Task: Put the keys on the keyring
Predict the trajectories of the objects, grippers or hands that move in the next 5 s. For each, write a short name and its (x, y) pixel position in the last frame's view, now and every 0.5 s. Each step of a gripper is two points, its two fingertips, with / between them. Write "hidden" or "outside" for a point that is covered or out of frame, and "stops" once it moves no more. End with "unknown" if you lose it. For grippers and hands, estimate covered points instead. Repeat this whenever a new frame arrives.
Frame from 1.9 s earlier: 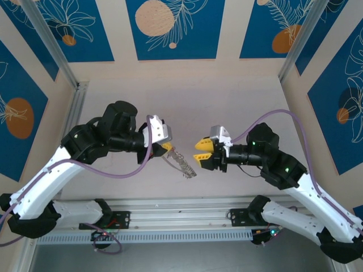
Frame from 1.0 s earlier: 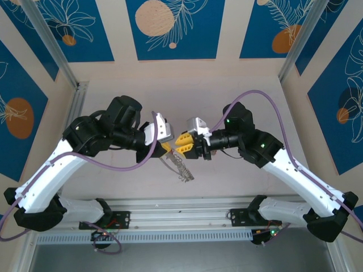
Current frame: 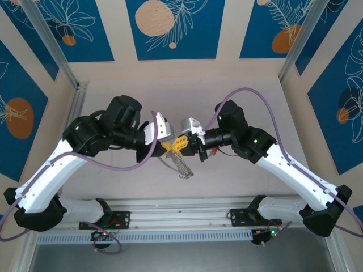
robot's left gripper: (169, 148)/(169, 149) (170, 139)/(172, 149) (167, 134)/(169, 148) (167, 136)/(169, 146) (172, 140)/(172, 141) (172, 141)/(172, 141) (170, 142)/(171, 142) (170, 141)/(170, 141) (168, 142)/(168, 142) stops
robot's right gripper: (172, 149)/(172, 149) (176, 143)/(176, 143) (177, 142)/(177, 142) (176, 141)/(176, 141) (175, 140)/(175, 140) (174, 142)/(174, 136) (193, 140)/(197, 127) (205, 137)/(213, 135) (206, 146)/(215, 146) (206, 148)/(213, 148) (208, 148)/(208, 148)

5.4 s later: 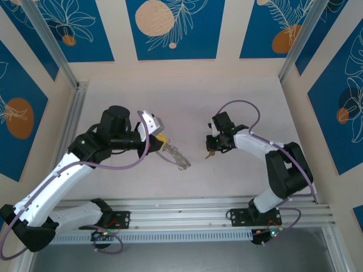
large metal keyring with small rings: (173, 155) (175, 154) (175, 155) (175, 155) (172, 151) (166, 146) (169, 147) stops
key with red tag: (212, 154) (212, 154) (212, 154) hidden hidden (196, 152) (183, 145) (174, 142) (171, 143) stops
robot's left gripper: (166, 140)/(166, 140) (166, 141)/(166, 141) (165, 142)/(165, 142) (165, 142)/(165, 142) (164, 139)/(164, 139) (159, 131)/(159, 131) (163, 133)/(164, 134) stops
robot's right gripper: (209, 146)/(210, 146) (211, 151)/(217, 152) (213, 154)/(214, 154) (214, 153)/(214, 153) (206, 147)/(206, 147) (197, 151)/(197, 151) (184, 143)/(184, 143) (174, 138)/(174, 138) (170, 138)/(170, 138) stops

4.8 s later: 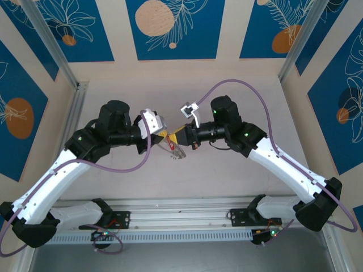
large metal keyring with small rings: (171, 146) (171, 148) (171, 149) (171, 150) (171, 150) (171, 151) (171, 151) (170, 151) (168, 154) (168, 151) (169, 149)
robot's right gripper: (170, 137)/(170, 137) (170, 138)/(170, 138) (169, 135)/(169, 135) (170, 138)/(170, 138) (170, 142)/(170, 142) (171, 140)/(171, 140) (171, 139)/(171, 139) (170, 137)/(170, 137) (173, 135)/(173, 135) (175, 138)/(175, 138) (179, 141)/(179, 141)

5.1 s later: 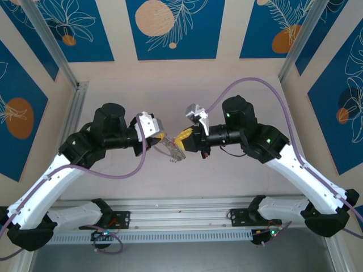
key with red tag: (174, 142) (165, 146) (166, 145) (166, 145) (167, 144) (167, 144) (167, 144) (167, 145) (169, 143) (172, 142) (174, 144)
robot's right gripper: (176, 142)/(176, 142) (168, 141)/(168, 141) (169, 139)/(169, 139) (169, 138)/(169, 138) (169, 137)/(169, 137) (169, 137)/(169, 137) (169, 136)/(169, 136) (168, 137)/(168, 137) (169, 136)/(172, 134) (182, 144)/(185, 137) (176, 141)/(178, 130)

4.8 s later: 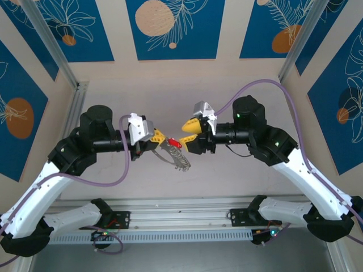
large metal keyring with small rings: (171, 154) (173, 154) (172, 156) (172, 159) (170, 162) (171, 156) (171, 151) (172, 153) (173, 155) stops
robot's left gripper: (164, 138)/(164, 139) (164, 138)/(164, 139) (164, 141)/(164, 141) (164, 142)/(164, 143) (163, 143)/(163, 143) (163, 131)/(165, 144) (162, 129)/(165, 140) (164, 131)/(166, 140) (167, 135)/(168, 139) (167, 135)/(168, 139) (167, 138)/(167, 139)
robot's right gripper: (180, 141)/(182, 130) (177, 143)/(179, 133) (177, 144)/(178, 135) (170, 149)/(169, 143) (166, 146)/(166, 146) (168, 137)/(168, 137) (168, 138)/(168, 138) stops

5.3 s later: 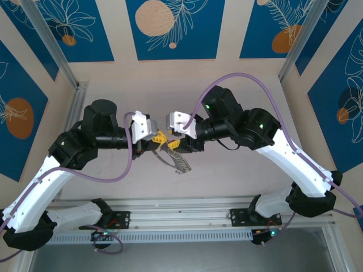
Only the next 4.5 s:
large metal keyring with small rings: (172, 156) (172, 157) (172, 158) (171, 158) (170, 159) (169, 159) (168, 162) (168, 163) (171, 161) (173, 153)
robot's left gripper: (166, 140)/(166, 140) (166, 141)/(166, 141) (166, 140)/(166, 141) (164, 140)/(164, 141) (163, 140)/(163, 141) (163, 142)/(163, 143) (163, 142)/(163, 142) (162, 143)/(162, 143) (165, 142)/(165, 143) (161, 128)/(163, 145)
robot's right gripper: (170, 145)/(169, 134) (173, 150)/(173, 137) (171, 146)/(171, 137) (170, 141)/(170, 141) (166, 139)/(166, 139) (169, 144)/(169, 138) (176, 143)/(175, 135) (171, 148)/(169, 140) (166, 145)/(165, 144) (167, 137)/(167, 137)

